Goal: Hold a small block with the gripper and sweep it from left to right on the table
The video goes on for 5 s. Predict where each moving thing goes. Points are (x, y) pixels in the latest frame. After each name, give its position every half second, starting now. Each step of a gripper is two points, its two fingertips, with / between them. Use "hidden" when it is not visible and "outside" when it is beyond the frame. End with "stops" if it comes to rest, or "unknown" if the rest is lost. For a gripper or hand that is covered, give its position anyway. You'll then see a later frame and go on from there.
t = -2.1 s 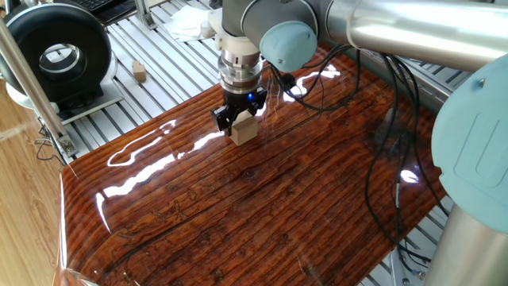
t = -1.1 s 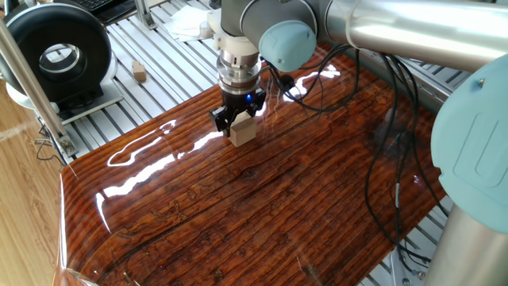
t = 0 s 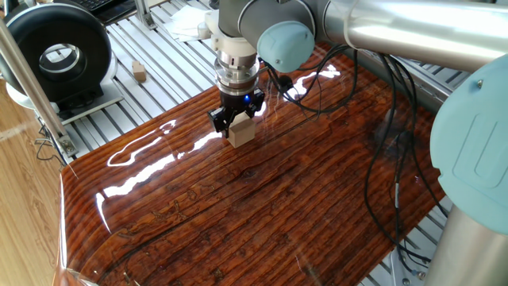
small wooden block: (240, 130) (237, 130) (236, 132) (236, 132) (236, 132) (236, 132) (236, 132) (234, 133) (232, 134) stops
gripper: (229, 135)/(229, 134) (227, 135)/(227, 135) (225, 137)/(225, 136) (225, 137)/(225, 136) (225, 137)/(225, 136) (225, 137)/(225, 137) (225, 137)/(225, 137) (224, 137)/(224, 137) (221, 138)/(221, 138) stops

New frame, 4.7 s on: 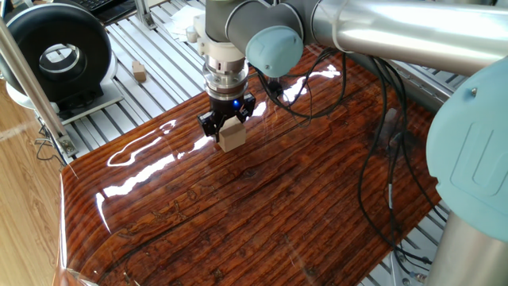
small wooden block: (231, 134) (230, 135) (229, 136) (228, 136) (226, 138) (224, 139) (222, 140) (221, 140) (221, 140) (220, 141) (218, 142)
gripper: (220, 139)/(220, 139) (219, 139)/(220, 139) (219, 140)/(219, 140) (217, 141)/(217, 141) (216, 142)/(216, 142) (213, 143)/(214, 143) (212, 144)/(212, 144) (211, 144)/(211, 144) (210, 145)/(210, 145) stops

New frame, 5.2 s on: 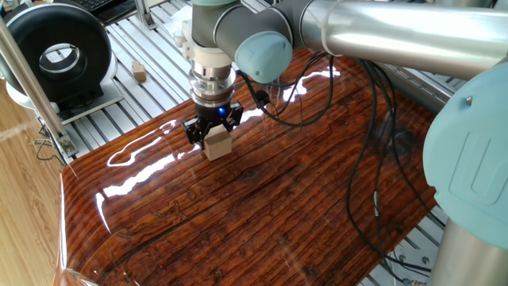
small wooden block: (217, 143) (214, 144) (214, 145) (212, 145) (211, 146) (210, 146) (207, 148) (205, 149) (200, 152) (193, 154) (199, 150)
gripper: (206, 147)/(206, 147) (203, 148)/(204, 147) (203, 148)/(203, 148) (202, 148)/(202, 148) (201, 149)/(201, 149) (199, 150)/(200, 150) (197, 151)/(197, 151) (193, 153)/(194, 153) (193, 154)/(193, 154) (190, 155)/(190, 155) (197, 154)/(197, 154)

